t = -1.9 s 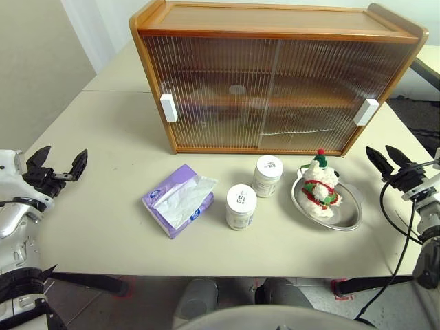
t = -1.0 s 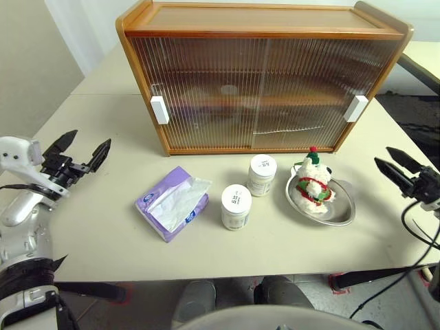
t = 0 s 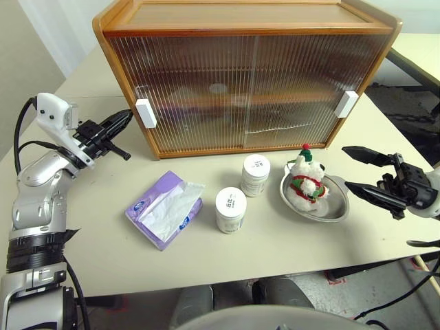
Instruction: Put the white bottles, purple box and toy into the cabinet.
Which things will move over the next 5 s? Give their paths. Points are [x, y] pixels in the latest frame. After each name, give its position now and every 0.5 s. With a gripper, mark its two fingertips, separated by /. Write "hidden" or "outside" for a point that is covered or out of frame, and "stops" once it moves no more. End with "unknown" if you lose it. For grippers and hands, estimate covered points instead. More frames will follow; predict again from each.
ribbed glass sliding door: [193, 91] [194, 91] [194, 91] [194, 91] [199, 91] [218, 91] [239, 90] [253, 90] [267, 89] [282, 88] [284, 87]
left gripper: [131, 109]/[133, 113] [140, 121]/[142, 124] [142, 118]/[144, 120] [137, 115]/[139, 118] [144, 111]/[146, 114] [162, 108]/[164, 111] [183, 106]/[185, 109] [197, 103]/[199, 105] [210, 99]/[212, 102] [226, 97]/[228, 99] [221, 98]/[226, 104]

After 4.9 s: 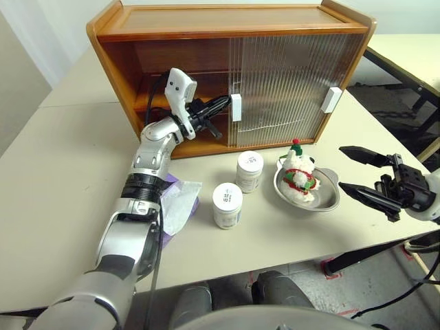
purple tissue pack: [162, 210] [158, 213] [163, 210] [164, 212] [166, 214] [172, 173] [177, 133] [175, 96] [171, 76] [175, 71] [180, 78]
left gripper: [230, 96]/[232, 98] [184, 108]/[203, 125] [125, 166]/[145, 179] [137, 185]/[148, 192] [148, 204]/[151, 206] [152, 172]/[155, 173] [155, 139]/[158, 139] [154, 109]/[157, 109] [155, 90]/[157, 90] [160, 83]/[163, 84] [162, 85]/[166, 89]
right gripper: [338, 183]/[338, 148] [333, 181]/[331, 146] [329, 181]/[326, 146] [327, 184]/[324, 149] [325, 187]/[323, 153] [325, 185]/[321, 150] [324, 183]/[320, 147] [326, 185]/[318, 148] [321, 186]/[313, 149] [317, 189]/[312, 151] [315, 189]/[309, 152]

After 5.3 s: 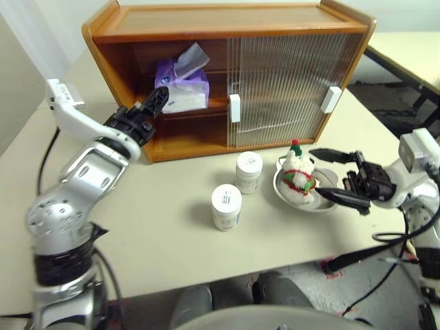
purple tissue pack: [182, 85] [192, 83] [191, 83] [190, 76] [189, 74] [194, 75] [196, 74] [193, 74] [191, 74] stops
white bottle: [226, 208] [231, 204] [230, 205] [230, 206] [229, 206] [230, 205] [231, 205] [229, 206] [228, 206] [224, 204] [208, 192]
left gripper: [164, 87]/[168, 94] [178, 112]/[181, 114] [179, 98]/[181, 100] [182, 87]/[186, 88] [188, 87]/[192, 89] [177, 129]/[191, 146] [182, 173]/[197, 204] [204, 196]/[214, 231] [216, 192]/[228, 226] [218, 196]/[233, 227] [202, 189]/[220, 211]
right gripper: [314, 189]/[308, 151] [313, 188]/[307, 151] [308, 190]/[304, 153] [306, 191]/[303, 153] [311, 193]/[305, 156] [311, 189]/[305, 151] [309, 188]/[303, 151] [308, 193]/[300, 155] [305, 197]/[297, 158] [307, 198]/[299, 158] [308, 199]/[301, 159]

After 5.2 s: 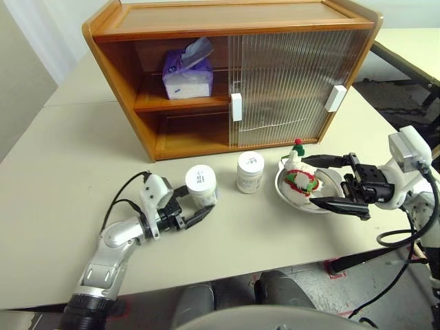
ribbed glass sliding door: [287, 85] [292, 86] [295, 86] [296, 86] stops
purple tissue pack: [188, 74] [194, 72] [197, 72] [198, 72] [199, 72] stops
white bottle: [202, 187] [188, 150] [188, 128] [189, 126] [191, 124] [192, 123] stops
left gripper: [196, 186]/[214, 205] [181, 153]/[202, 164] [179, 132]/[202, 140] [180, 131]/[203, 137] [181, 129]/[204, 135] [180, 127]/[205, 132] [174, 133]/[207, 137] [175, 135]/[191, 137] [178, 134]/[181, 134] [165, 129]/[168, 129] [167, 126]/[171, 126]
right gripper: [309, 199]/[301, 159] [304, 199]/[296, 160] [301, 198]/[293, 160] [302, 200]/[294, 161] [303, 202]/[295, 162] [304, 203]/[296, 163] [303, 203]/[295, 163] [302, 203]/[293, 163] [302, 205]/[293, 164] [303, 200]/[294, 162] [300, 199]/[292, 162]

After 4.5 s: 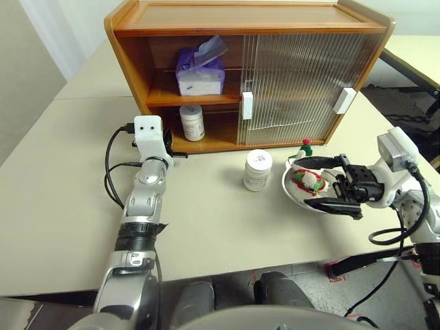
ribbed glass sliding door: [298, 86] [299, 86] [300, 86] [300, 86] [300, 86] [302, 86] [305, 86] [308, 87] [312, 87] [315, 88] [308, 87]
purple tissue pack: [201, 72] [202, 71] [204, 71] [204, 71] [205, 71] [207, 70] [210, 70] [212, 70] [216, 69] [219, 69] [212, 71]
white bottle: [192, 122] [194, 122] [195, 121] [195, 121] [196, 121] [198, 120] [201, 120] [204, 120] [206, 120] [210, 120] [214, 119]
white bottle: [257, 171] [258, 170] [259, 169] [259, 168] [260, 168] [261, 168] [263, 168] [265, 169] [268, 170] [270, 171] [265, 169]
left gripper: [165, 129]/[168, 129] [167, 126]/[171, 126] [170, 124]/[174, 124] [177, 123]/[181, 123] [181, 123]/[184, 123] [184, 123]/[187, 123] [187, 123]/[190, 123] [190, 122]/[193, 122] [193, 122]/[196, 122] [196, 122]/[200, 122] [202, 121]/[205, 121]
right gripper: [303, 200]/[294, 162] [300, 199]/[292, 162] [297, 200]/[291, 162] [296, 201]/[290, 163] [294, 203]/[289, 164] [294, 205]/[288, 166] [293, 206]/[287, 166] [289, 205]/[283, 165] [287, 205]/[281, 164] [286, 205]/[279, 164] [284, 207]/[276, 167]

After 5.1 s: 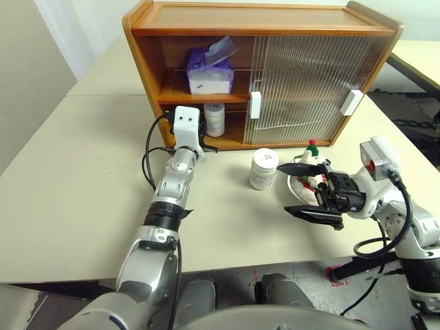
ribbed glass sliding door: [307, 87] [305, 87] [303, 87] [300, 86] [297, 86] [294, 86] [288, 84] [283, 84] [280, 83] [283, 84] [291, 85]
purple tissue pack: [210, 71] [209, 71] [207, 71] [204, 71] [201, 72] [199, 73] [192, 74] [187, 75] [183, 76] [186, 76] [195, 74]
white bottle: [214, 118] [214, 118] [218, 118] [224, 116] [224, 116] [222, 117] [217, 117] [213, 118] [211, 119] [212, 118] [220, 118]
white bottle: [263, 169] [262, 169] [261, 169] [260, 169] [258, 168] [255, 168] [252, 168] [249, 169] [249, 170] [214, 146] [190, 130]
left gripper: [203, 120]/[206, 121] [202, 118]/[206, 119] [206, 117]/[210, 118] [213, 117]/[216, 118] [209, 131]/[213, 134] [214, 147]/[227, 168] [234, 160]/[247, 187] [244, 167]/[255, 191] [246, 168]/[259, 186] [208, 148]/[227, 156] [181, 134]/[203, 139]
right gripper: [284, 208]/[276, 168] [284, 210]/[276, 170] [284, 212]/[277, 172] [284, 214]/[277, 173] [284, 210]/[279, 170] [278, 192]/[285, 162] [278, 193]/[289, 165] [279, 197]/[291, 167] [278, 197]/[290, 167] [274, 193]/[283, 163] [270, 189]/[280, 159]

